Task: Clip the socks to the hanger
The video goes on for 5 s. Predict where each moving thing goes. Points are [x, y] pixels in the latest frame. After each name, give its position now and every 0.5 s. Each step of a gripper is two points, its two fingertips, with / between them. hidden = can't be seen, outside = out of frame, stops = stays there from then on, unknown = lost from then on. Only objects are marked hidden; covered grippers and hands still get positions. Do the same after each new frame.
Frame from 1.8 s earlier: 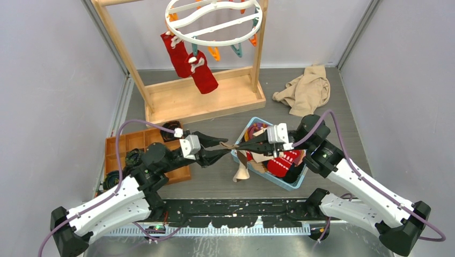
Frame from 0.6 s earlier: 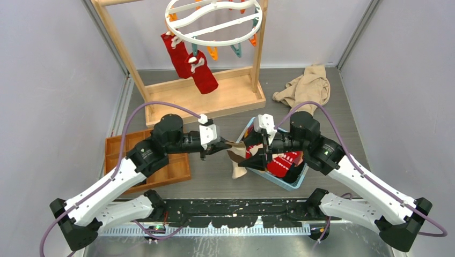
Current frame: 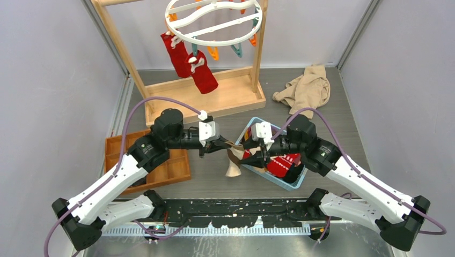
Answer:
beige and brown striped sock: [235, 158] [236, 155] [237, 151] [237, 146] [238, 141] [238, 135] [235, 117] [234, 113] stops
robot's left gripper: [232, 145]/[232, 146] [231, 144]/[231, 145] [231, 140]/[231, 141] [231, 138]/[231, 139] [219, 126]/[227, 146] [198, 104]/[216, 110] [197, 76]/[212, 73] [207, 71]/[221, 69] [210, 58]/[222, 56] [212, 50]/[222, 48] [212, 46]/[219, 45]
robot's right gripper: [237, 161]/[236, 149] [236, 159]/[236, 148] [234, 147]/[235, 136] [234, 142]/[234, 142] [236, 140]/[236, 140] [239, 122]/[239, 122] [232, 107]/[232, 107] [234, 103]/[234, 103] stops

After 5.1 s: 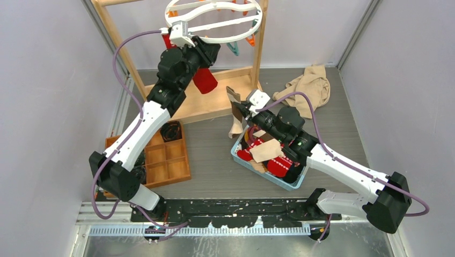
beige and brown striped sock: [235, 111] [232, 109] [226, 94] [225, 88] [224, 86] [223, 85] [220, 84] [219, 83] [215, 83] stops
robot's left gripper: [213, 45]/[218, 44] [213, 44]/[218, 43] [212, 47]/[217, 46] [212, 46]/[217, 45] [212, 46]/[217, 45] [212, 47]/[217, 46] [213, 48]/[218, 47] [210, 50]/[222, 46] [201, 52]/[215, 47] [192, 82]/[205, 80] [195, 122]/[204, 121]
robot's right gripper: [235, 101]/[235, 101] [232, 98]/[232, 98] [225, 79]/[225, 79] [223, 72]/[223, 72] [220, 70]/[220, 69] [220, 67]/[220, 67] [217, 64]/[217, 64] [217, 63]/[217, 63] [214, 68]/[218, 64] [224, 87]/[235, 70] [259, 129]/[269, 110]

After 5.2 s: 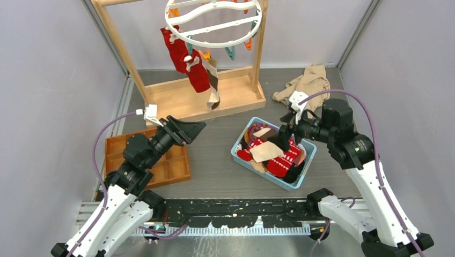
beige and brown striped sock: [266, 146] [266, 146] [266, 146] [266, 146] [266, 146] [266, 144] [268, 139] [266, 129] [265, 120] [257, 124] [254, 132]
robot's left gripper: [197, 123]/[205, 122] [207, 128]/[214, 124] [207, 128]/[213, 125] [208, 129]/[214, 126] [208, 129]/[214, 126] [209, 128]/[214, 126] [216, 127]/[221, 127] [230, 137]/[237, 143] [229, 132]/[239, 131] [240, 136]/[244, 125] [249, 127]/[249, 114]
robot's right gripper: [267, 137]/[279, 119] [270, 150]/[282, 136] [272, 145]/[285, 138] [274, 141]/[283, 139] [275, 142]/[278, 142] [275, 139]/[275, 139] [273, 124]/[274, 124] [272, 110]/[272, 110] [271, 105]/[271, 105] [262, 111]/[262, 111] [253, 130]/[253, 129]

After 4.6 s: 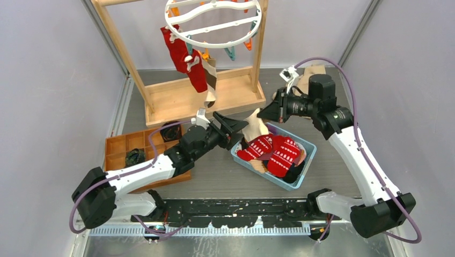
beige and brown striped sock: [255, 126] [254, 134] [257, 136] [257, 137] [254, 134] [245, 131] [237, 140] [239, 145] [242, 146] [252, 145] [251, 147]
robot's left gripper: [243, 134]/[247, 122] [249, 126]/[250, 114] [255, 131]/[256, 120] [258, 131]/[259, 122] [258, 125]/[258, 124] [246, 129]/[246, 129] [236, 147]/[236, 148] [238, 151]/[238, 152] [237, 149]/[237, 150] [221, 140]/[230, 160] [240, 133]/[245, 152]
robot's right gripper: [258, 114]/[258, 114] [252, 130]/[252, 130] [255, 124]/[256, 124] [253, 133]/[253, 133] [254, 133]/[254, 133] [257, 145]/[260, 135] [247, 138]/[254, 132] [245, 133]/[247, 127] [247, 135]/[247, 135] [257, 131]/[257, 131] [259, 137]/[259, 137]

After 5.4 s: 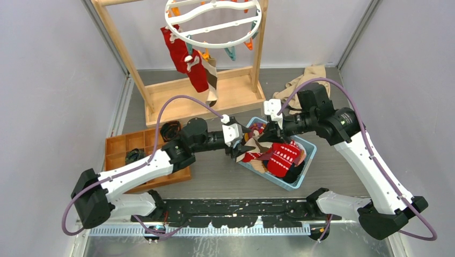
beige and brown striped sock: [251, 148] [251, 149] [248, 149] [244, 151] [241, 156] [244, 156] [247, 157] [247, 157] [248, 161] stops
robot's left gripper: [252, 132]/[256, 147] [259, 141]/[259, 142] [248, 146]/[248, 146] [241, 145]/[241, 146] [240, 142]/[240, 142] [239, 140]/[239, 141] [226, 137]/[234, 156] [239, 132]/[244, 147] [244, 138]/[246, 148] [245, 144]/[245, 145] [242, 144]/[243, 145]
robot's right gripper: [258, 139]/[258, 138] [258, 139]/[258, 138] [258, 152]/[258, 132] [251, 156]/[252, 136] [249, 150]/[249, 141] [249, 146]/[249, 145] [249, 140]/[249, 140] [248, 141]/[248, 141] [249, 144]/[249, 144] [249, 150]/[249, 144] [251, 156]/[250, 146]

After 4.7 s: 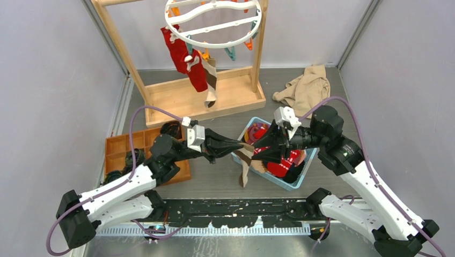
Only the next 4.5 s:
beige and brown striped sock: [246, 163] [246, 165] [247, 166] [248, 167] [248, 162] [245, 154] [242, 139] [242, 123] [249, 92] [246, 102]
robot's left gripper: [243, 143]/[243, 144] [243, 144]/[243, 145] [243, 143]/[243, 144] [249, 135]/[252, 147] [239, 129]/[244, 137] [206, 119]/[220, 129] [209, 89]/[225, 91] [212, 69]/[226, 65] [223, 67]/[232, 64] [224, 61]/[235, 60]
robot's right gripper: [252, 156]/[250, 147] [250, 155]/[249, 145] [249, 150]/[249, 149] [249, 153]/[249, 152] [250, 152]/[249, 152] [247, 141]/[247, 140] [243, 114]/[243, 114] [244, 92]/[244, 92] [248, 79]/[249, 79] [246, 81]/[246, 80]

